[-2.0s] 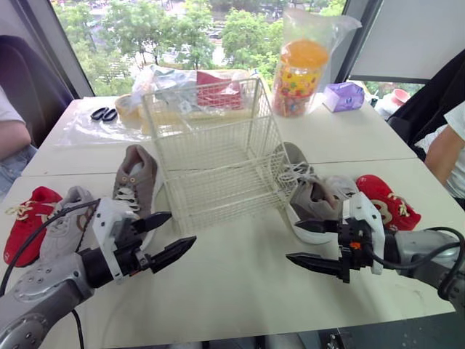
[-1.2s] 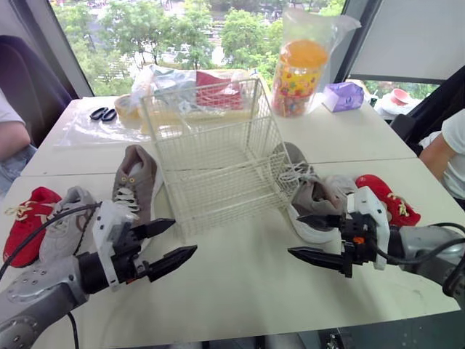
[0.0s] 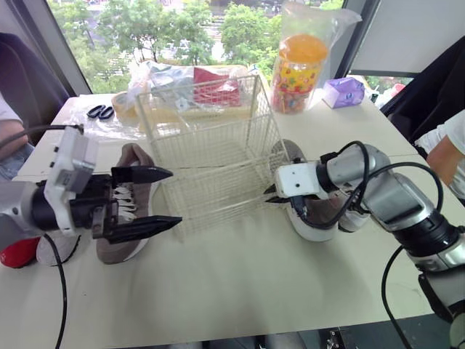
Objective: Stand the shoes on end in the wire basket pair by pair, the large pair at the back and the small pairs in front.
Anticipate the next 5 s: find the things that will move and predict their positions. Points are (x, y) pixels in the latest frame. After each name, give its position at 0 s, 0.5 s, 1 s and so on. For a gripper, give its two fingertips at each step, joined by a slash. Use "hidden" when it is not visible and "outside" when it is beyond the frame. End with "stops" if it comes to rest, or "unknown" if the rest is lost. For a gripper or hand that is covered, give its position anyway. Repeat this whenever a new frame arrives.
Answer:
white wire basket: (215, 151) (226, 141) (221, 140) (221, 144) (221, 147) stops
large grey sneaker: (305, 193) (305, 193) (305, 193) (305, 193) (305, 193) (305, 193) (305, 193) (304, 192) (303, 190) (328, 119) (314, 79)
left gripper: (173, 174)/(182, 219) (179, 169)/(190, 212) (182, 170)/(194, 212) (183, 171)/(195, 214) (185, 172)/(196, 215) (195, 164)/(203, 207) (206, 157)/(210, 198) (213, 152)/(215, 193) (215, 151)/(219, 192) (218, 141)/(223, 181) (207, 123)/(213, 152)
right gripper: (264, 192)/(264, 201) (256, 190)/(254, 196) (255, 189)/(253, 196) (256, 193)/(254, 200) (257, 197)/(254, 205) (283, 192)/(274, 198) (308, 188)/(295, 191) (324, 188)/(309, 190) (324, 196)/(315, 198) (361, 137)/(350, 140) (361, 97)/(351, 104)

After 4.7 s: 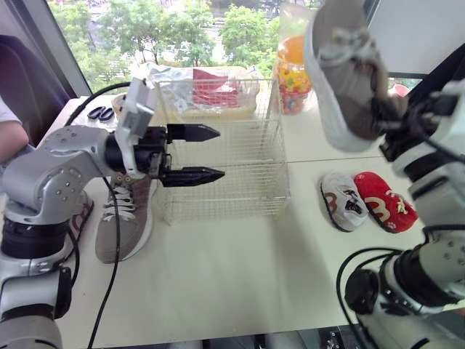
large grey sneaker: (345, 71) (293, 85) (241, 98) (243, 81) (257, 55) (258, 46) (255, 16) (256, 26) (259, 47) (262, 65) (258, 86)
left gripper: (220, 135)/(225, 174) (199, 115)/(205, 137) (177, 96)/(184, 100) (178, 85)/(184, 83) (183, 76)/(189, 71) (182, 74)/(187, 70) (169, 71)/(180, 68) (167, 83)/(181, 83) (168, 100)/(184, 102) (174, 102)/(190, 105) (173, 102)/(191, 108)
right gripper: (385, 96)/(373, 100) (345, 98)/(336, 107) (306, 100)/(300, 114) (294, 87)/(287, 92) (289, 71)/(280, 65) (289, 42)/(284, 30) (306, 7)/(301, 5) (297, 12)/(291, 8) (281, 26)/(273, 19) (266, 64)/(258, 70) (276, 63)/(268, 90)

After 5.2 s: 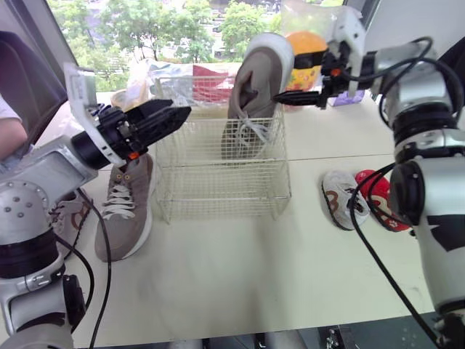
large grey sneaker: (129, 204) (129, 204) (129, 204) (129, 204) (128, 183) (126, 80) (140, 16) (177, 11) (195, 25) (198, 69) (202, 85)
left gripper: (173, 102)/(191, 109) (137, 130)/(149, 136) (112, 159)/(118, 164) (124, 184)/(131, 189) (124, 165)/(130, 169) (108, 64)/(119, 73) (110, 3)/(125, 12) (140, 1)/(156, 4) (162, 27)/(181, 23) (175, 92)/(195, 87) (174, 101)/(205, 107)
right gripper: (280, 63)/(272, 98) (278, 86)/(277, 130) (275, 108)/(279, 160) (267, 120)/(273, 172) (263, 119)/(268, 172) (261, 116)/(265, 167) (261, 115)/(264, 165) (263, 116)/(263, 166) (263, 117)/(261, 165) (262, 118)/(258, 165) (269, 118)/(264, 164)

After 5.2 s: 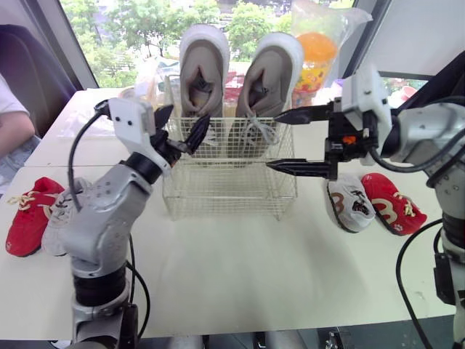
small white sneaker: (344, 201) (344, 201) (344, 201) (343, 199) (342, 197) (340, 157) (323, 59) (253, 138) (247, 139) (248, 124) (252, 104)
left gripper: (173, 105)/(209, 115) (202, 148)/(218, 172) (231, 190)/(227, 230) (225, 195)/(224, 234) (218, 200)/(221, 239) (213, 186)/(219, 222) (205, 137)/(214, 163) (211, 127)/(222, 148) (218, 137)/(228, 142) (220, 126)/(229, 126) (221, 111)/(229, 109)
right gripper: (272, 119)/(266, 164) (310, 155)/(299, 181) (347, 190)/(332, 198) (349, 193)/(335, 202) (351, 195)/(338, 207) (353, 164)/(341, 177) (341, 73)/(327, 90) (281, 134)/(283, 158) (279, 131)/(276, 161) (273, 118)/(268, 135) (266, 101)/(260, 103)

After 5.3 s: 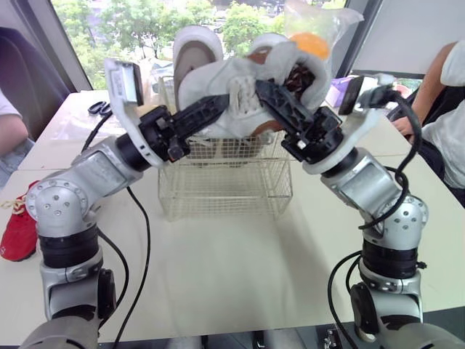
small white sneaker: (254, 92) (278, 87) (264, 137) (262, 151) stops
small white sneaker: (65, 222) (65, 222) (65, 222) (65, 222) (65, 222) (65, 222) (65, 222) (67, 203) (94, 127) (145, 73) (173, 108)
left gripper: (222, 101)/(229, 98) (199, 129)/(218, 145) (202, 139)/(221, 161) (194, 149)/(214, 173) (111, 165)/(122, 169) (63, 205)/(70, 209) (66, 210)/(72, 214) (70, 198)/(76, 200) (93, 127)/(101, 128) (135, 83)/(154, 77) (159, 123)/(179, 116)
right gripper: (262, 92)/(256, 83) (279, 82)/(272, 84) (266, 129)/(261, 140) (268, 117)/(272, 155) (273, 118)/(283, 166) (266, 128)/(281, 179) (261, 141)/(282, 196) (262, 137)/(284, 197) (262, 133)/(281, 190) (262, 132)/(279, 185) (264, 132)/(277, 185)

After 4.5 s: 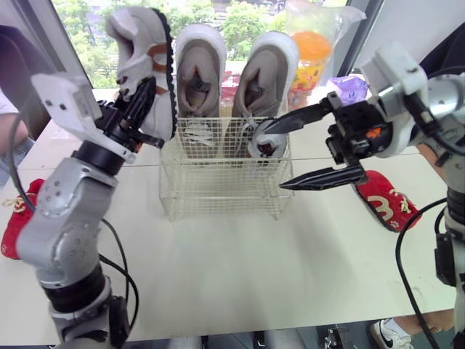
white wire basket: (222, 148) (222, 148) (232, 145) (228, 150) (223, 153) (221, 154) stops
large grey sneaker: (257, 95) (257, 95) (267, 95) (264, 99) (260, 102) (257, 103) stops
large grey sneaker: (197, 92) (197, 92) (207, 92) (203, 95) (199, 97) (196, 98) (194, 98) stops
small white sneaker: (262, 151) (262, 151) (272, 149) (269, 153) (266, 155) (264, 156) stops
small white sneaker: (145, 73) (173, 108) (185, 113) (189, 137) (189, 149) (187, 151) stops
small red sneaker: (386, 201) (386, 201) (386, 201) (386, 201) (386, 201) (386, 201) (386, 201) (386, 201) (388, 184) (399, 96) (295, 105)
left gripper: (135, 83)/(154, 77) (159, 123)/(179, 116) (172, 127)/(191, 119) (169, 130)/(203, 134) (164, 138)/(201, 148) (174, 150)/(201, 169) (196, 164)/(209, 195) (214, 175)/(216, 217) (212, 172)/(215, 212) (206, 147)/(211, 177) (205, 120)/(215, 139)
right gripper: (262, 132)/(279, 185) (264, 132)/(277, 185) (266, 145)/(277, 196) (282, 133)/(283, 178) (293, 128)/(288, 169) (324, 144)/(316, 176) (371, 172)/(360, 188) (402, 198)/(389, 202) (396, 194)/(383, 204) (411, 116)/(400, 125) (333, 106)/(328, 129)

